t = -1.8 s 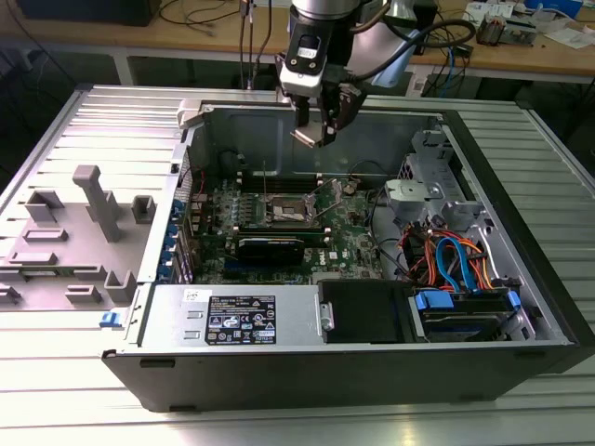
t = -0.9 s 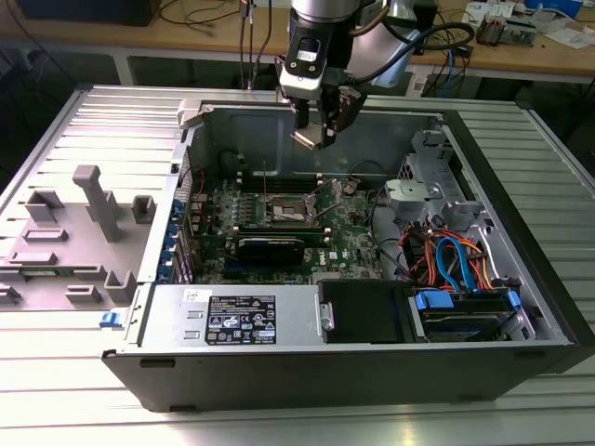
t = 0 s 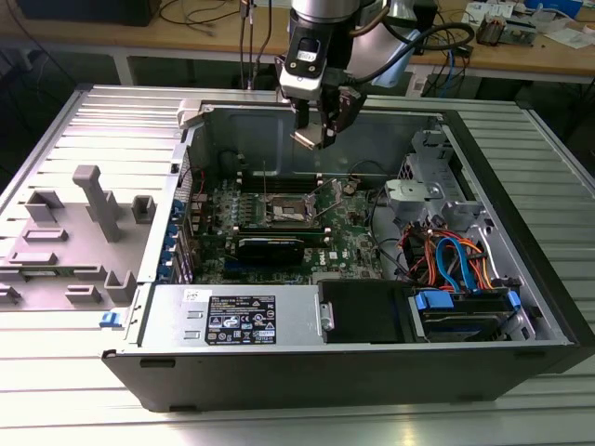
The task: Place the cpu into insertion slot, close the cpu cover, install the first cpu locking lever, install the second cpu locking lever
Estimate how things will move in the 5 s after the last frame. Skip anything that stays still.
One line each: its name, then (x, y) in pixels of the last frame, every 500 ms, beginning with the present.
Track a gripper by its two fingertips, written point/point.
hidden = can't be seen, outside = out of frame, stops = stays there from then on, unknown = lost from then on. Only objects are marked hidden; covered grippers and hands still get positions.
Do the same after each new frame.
silver CPU chip: (311, 135) (311, 136) (310, 138) (309, 140) (308, 143) stops
gripper: (324, 145)/(303, 130) (324, 145)/(304, 130) (323, 147)/(303, 131) (321, 150)/(302, 134) (318, 153)/(302, 136) (318, 156)/(302, 138) stops

